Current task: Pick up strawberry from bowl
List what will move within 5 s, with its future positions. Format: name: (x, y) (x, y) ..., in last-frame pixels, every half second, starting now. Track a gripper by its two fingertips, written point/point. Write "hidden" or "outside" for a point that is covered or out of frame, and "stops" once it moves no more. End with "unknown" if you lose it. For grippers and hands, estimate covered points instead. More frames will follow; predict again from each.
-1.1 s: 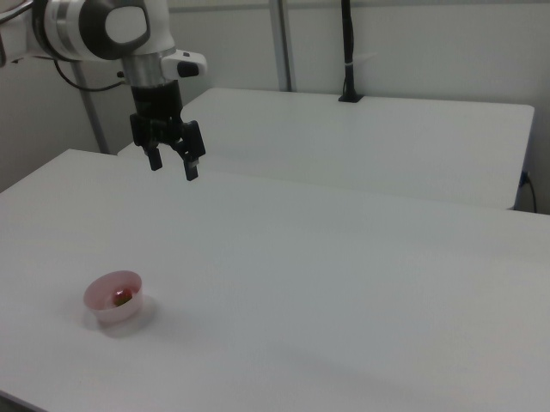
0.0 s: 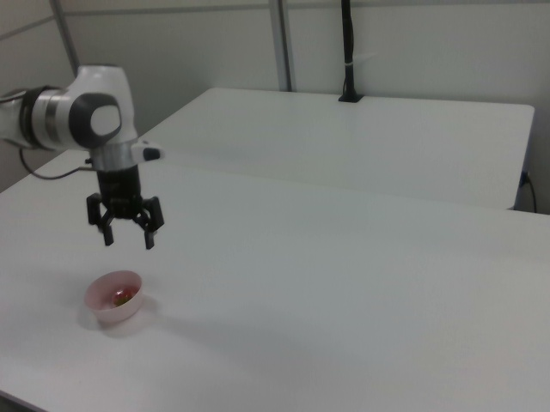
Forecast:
red strawberry: (123, 298) (123, 298) (123, 298) (120, 297) (118, 297) (135, 291) (163, 283) (189, 294) (211, 336) (214, 337) (217, 337)
black robot gripper: (109, 245)/(150, 248) (107, 268)/(143, 269) (104, 290)/(137, 289) (106, 299)/(136, 293) (109, 296)/(133, 296) (127, 288)/(149, 292) (155, 281)/(176, 284) (179, 294)/(202, 295) (196, 336)/(224, 336) (177, 247)/(215, 249) (162, 178)/(207, 181)

